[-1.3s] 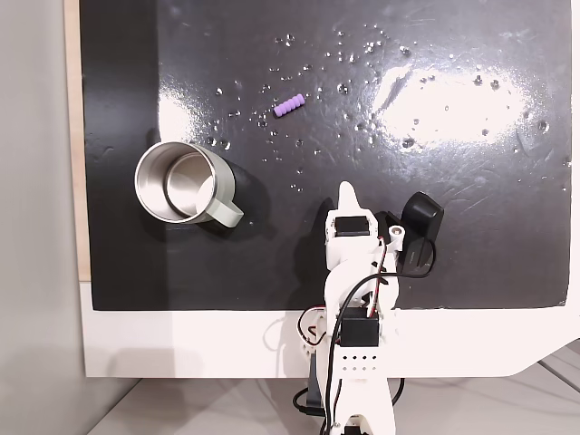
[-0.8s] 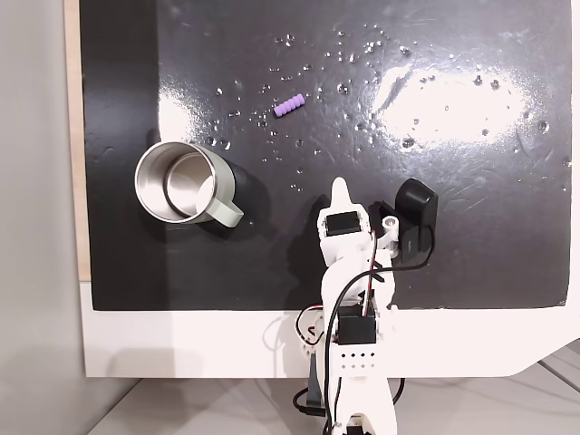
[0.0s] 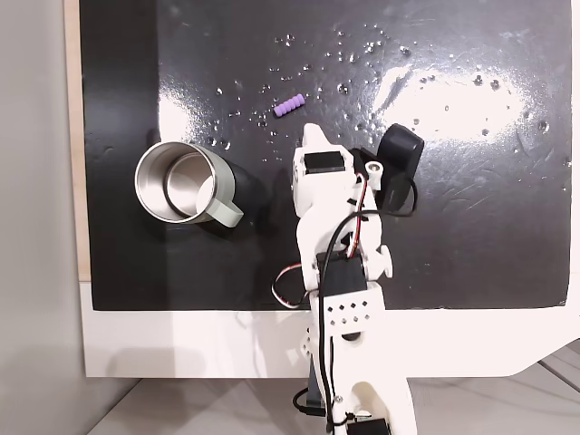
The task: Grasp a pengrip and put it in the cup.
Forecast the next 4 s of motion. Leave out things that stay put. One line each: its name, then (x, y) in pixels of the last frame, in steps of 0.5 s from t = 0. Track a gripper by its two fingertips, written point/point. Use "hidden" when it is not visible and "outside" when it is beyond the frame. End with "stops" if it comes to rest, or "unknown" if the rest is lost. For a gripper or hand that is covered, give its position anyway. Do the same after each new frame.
gripper: (310, 132)/(310, 131) (317, 117)/(318, 113) (310, 119)/(313, 96) (296, 116)/(298, 87) (292, 114)/(292, 112) (293, 96)/(293, 95) (266, 144)/(266, 143) (194, 171)/(193, 171) (184, 178)/(161, 135)

